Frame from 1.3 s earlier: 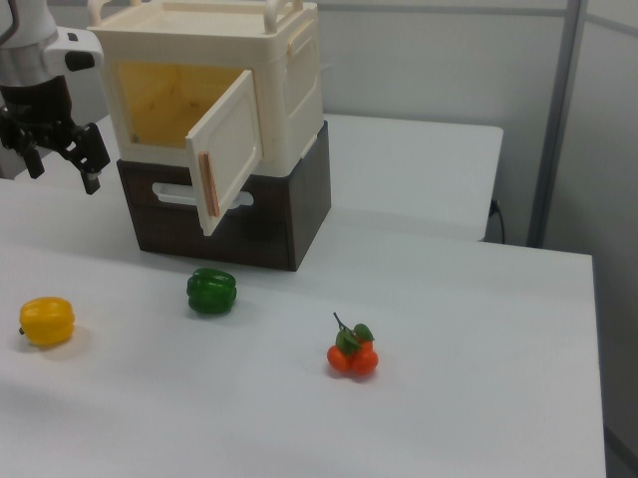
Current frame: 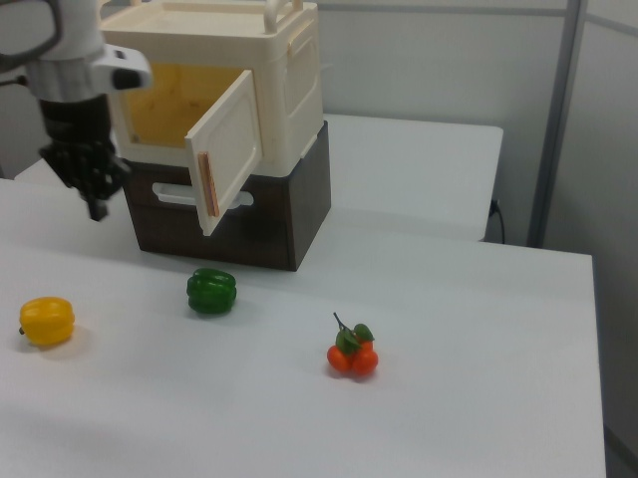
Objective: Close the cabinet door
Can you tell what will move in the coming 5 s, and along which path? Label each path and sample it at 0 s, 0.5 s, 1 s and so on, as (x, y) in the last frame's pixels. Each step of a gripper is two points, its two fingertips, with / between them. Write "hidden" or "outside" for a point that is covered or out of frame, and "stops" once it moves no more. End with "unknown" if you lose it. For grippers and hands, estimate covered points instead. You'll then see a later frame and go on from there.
cream cabinet door with orange handle: (225, 149) (225, 149) (224, 149) (222, 149) (199, 144) (183, 133) (182, 125) (184, 117) (186, 112) stops
gripper: (101, 218)/(100, 217) (195, 233)/(194, 233) (239, 201)/(238, 201) (218, 170)/(217, 170) (180, 161)/(180, 160) (151, 141)/(151, 141) (156, 128)/(156, 128) (161, 118)/(160, 117) (169, 104)/(169, 104) (172, 104)/(172, 104) (167, 127)/(167, 127)

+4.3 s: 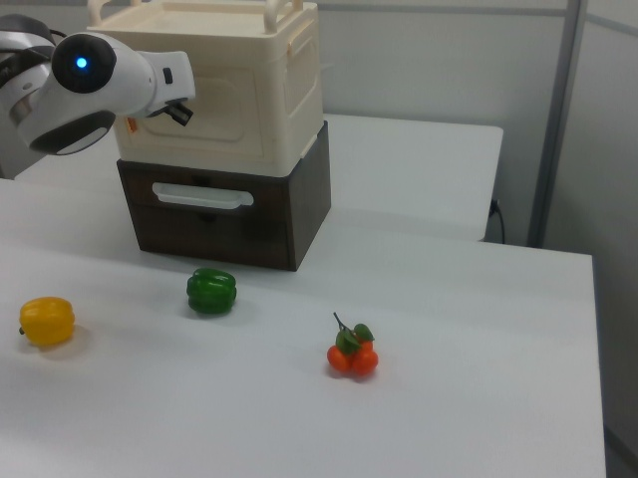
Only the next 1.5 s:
gripper: (172, 104)/(172, 104) (171, 110)/(171, 110) (170, 179)/(160, 173) (173, 254)/(134, 234)

